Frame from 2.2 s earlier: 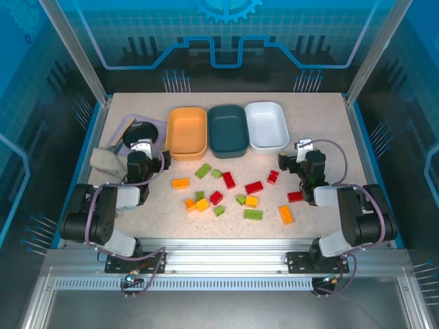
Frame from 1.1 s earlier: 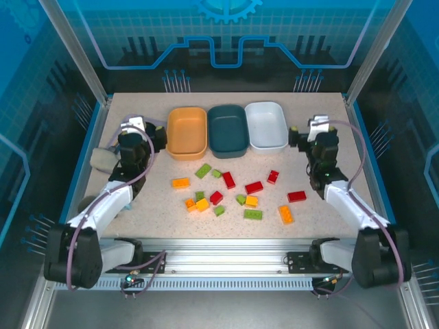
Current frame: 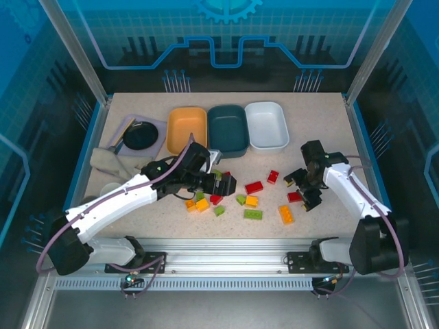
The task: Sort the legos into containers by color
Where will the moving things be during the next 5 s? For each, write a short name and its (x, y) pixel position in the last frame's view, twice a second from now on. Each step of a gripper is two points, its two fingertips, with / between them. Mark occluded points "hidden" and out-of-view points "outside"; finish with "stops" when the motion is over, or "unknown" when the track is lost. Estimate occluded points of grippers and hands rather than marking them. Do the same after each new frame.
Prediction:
long red lego brick: (296, 197) (296, 197) (297, 195) (289, 174) (270, 136) (265, 138) stops
robot's left gripper: (212, 183)/(233, 187) (215, 183)/(236, 188) (216, 183)/(237, 188) (217, 173)/(240, 175) (203, 148)/(225, 141) (197, 152)/(218, 145) (189, 179)/(207, 176) (191, 176)/(207, 182) (195, 167)/(210, 173) (197, 171)/(207, 175) (202, 178)/(209, 181)
robot's right gripper: (289, 187)/(302, 205) (293, 192)/(301, 208) (293, 194)/(297, 202) (285, 165)/(290, 170) (262, 132)/(269, 135) (259, 132)/(272, 138) (250, 131)/(266, 134) (246, 170)/(262, 170) stops

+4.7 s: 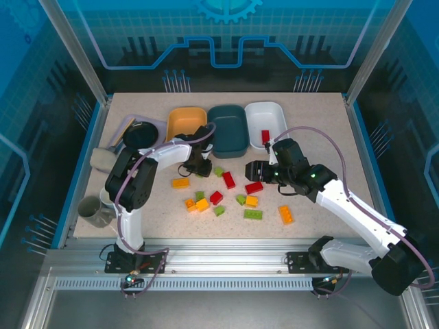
long green lego brick: (200, 171) (201, 173) (187, 138) (188, 141) (188, 141) hidden (188, 141) (188, 141) (188, 141) (188, 141) hidden
long orange lego brick: (286, 215) (286, 215) (286, 215) (286, 215) (286, 215) (286, 215) (286, 215) (283, 214) (246, 157) (233, 144) (228, 139)
robot's left gripper: (198, 172)/(205, 174) (199, 174)/(206, 176) (183, 137)/(190, 136) (182, 142)/(193, 140) (182, 126)/(198, 121) (197, 172)/(217, 167) (192, 178)/(211, 172) (188, 176)/(207, 170) (182, 162)/(202, 153) (174, 161)/(193, 149) (173, 176)/(192, 166)
robot's right gripper: (248, 170)/(263, 171) (244, 166)/(259, 166) (226, 145)/(241, 144) (225, 145)/(240, 144) (247, 160)/(264, 160) (275, 211)/(296, 215) (275, 212)/(292, 216) (278, 212)/(286, 214) (242, 156)/(250, 157) (224, 138)/(231, 139) (220, 137)/(233, 138)

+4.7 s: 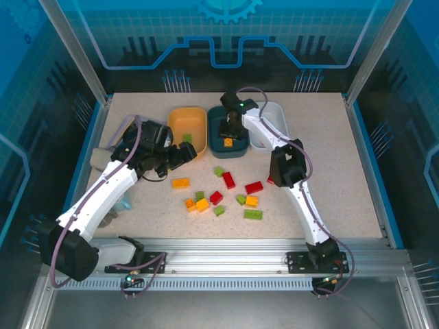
small green lego brick: (219, 171) (219, 171) (219, 171) (219, 171) (218, 172) (213, 167) (192, 137) (196, 143) (198, 145) stops
robot's left gripper: (174, 167)/(192, 155) (176, 181)/(195, 174) (193, 181)/(210, 177) (207, 173)/(221, 167) (213, 176)/(222, 171) (210, 174)/(215, 172) (189, 138)/(194, 135) (193, 145)/(198, 143) (189, 141)/(204, 135) (198, 176)/(220, 171) (201, 180)/(222, 175)
robot's right gripper: (223, 138)/(232, 139) (219, 130)/(232, 131) (240, 164)/(253, 163) (252, 168)/(265, 168) (258, 169)/(272, 170) (257, 169)/(271, 170) (242, 160)/(255, 160) (240, 157)/(253, 157) (259, 165)/(277, 169) (265, 178)/(283, 184) (267, 175)/(278, 178)

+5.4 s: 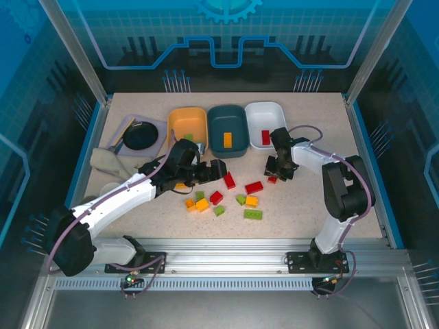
short red lego brick: (273, 177) (273, 159) (274, 141) (274, 135) (276, 137) (276, 138) (276, 138) (276, 138) hidden hidden hidden
small green lego brick: (219, 210) (219, 210) (219, 210) (219, 210) (219, 210) (219, 210) hidden hidden hidden hidden (180, 143)
robot's left gripper: (206, 177)/(225, 171) (214, 167)/(233, 161) (224, 150)/(242, 142) (223, 150)/(242, 143) (220, 159)/(239, 155) (210, 203)/(227, 207) (209, 210)/(225, 218) (216, 211)/(224, 215) (216, 200)/(222, 202) (191, 145)/(197, 144) (178, 144)/(183, 143)
robot's right gripper: (269, 176)/(276, 178) (272, 150)/(278, 151) (270, 135)/(276, 136) (271, 135)/(279, 136) (268, 126)/(282, 128) (255, 170)/(270, 169) (254, 177)/(269, 178) (253, 175)/(266, 176) (259, 174)/(270, 176) (237, 153)/(248, 153) (223, 147)/(235, 149)

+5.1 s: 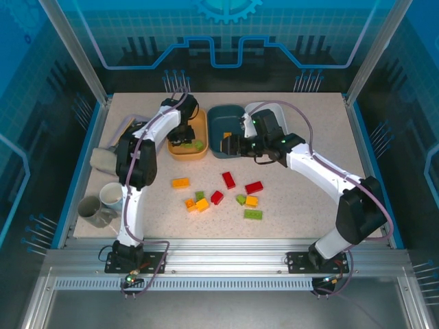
small orange lego brick: (252, 202) (252, 202) (252, 202) (252, 202) (252, 201) (254, 201) (261, 200) hidden hidden hidden (219, 143)
robot's left gripper: (178, 145)/(183, 144) (174, 147)/(189, 144) (194, 148)/(213, 142) (186, 190)/(203, 185) (185, 193)/(202, 187) (186, 193)/(204, 188) (191, 192)/(208, 188) (200, 175)/(217, 169) (189, 155)/(205, 145) stops
robot's right gripper: (222, 147)/(234, 148) (228, 150)/(241, 152) (246, 194)/(264, 193) (243, 212)/(262, 208) (245, 205)/(259, 203) (246, 204)/(258, 202) (256, 201)/(266, 199) (240, 167)/(250, 165) (215, 144)/(224, 143) (219, 137)/(226, 134) (216, 142)/(226, 137)

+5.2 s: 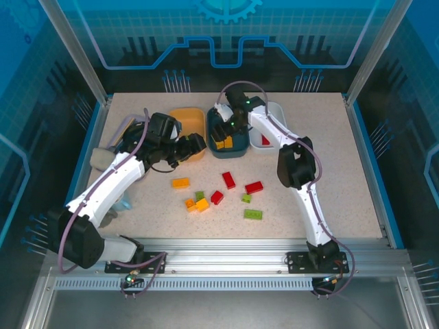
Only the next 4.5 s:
small green lego brick: (200, 196) (200, 196) (200, 196) (200, 196) (198, 190) (192, 161) (185, 132) (191, 130) (195, 133) (197, 134)
robot's left gripper: (188, 157)/(204, 147) (186, 170)/(203, 162) (181, 189)/(197, 183) (190, 194)/(204, 191) (195, 198)/(205, 196) (198, 185)/(206, 184) (183, 135)/(189, 132) (191, 131)/(197, 128) (188, 134)/(199, 128) (184, 135)/(199, 125)
robot's right gripper: (215, 139)/(226, 134) (228, 122)/(240, 118) (228, 175)/(240, 170) (226, 197)/(241, 189) (227, 197)/(242, 189) (226, 187)/(240, 181) (216, 147)/(235, 146) (216, 132)/(235, 135) (221, 137)/(241, 140) (223, 159)/(244, 153)

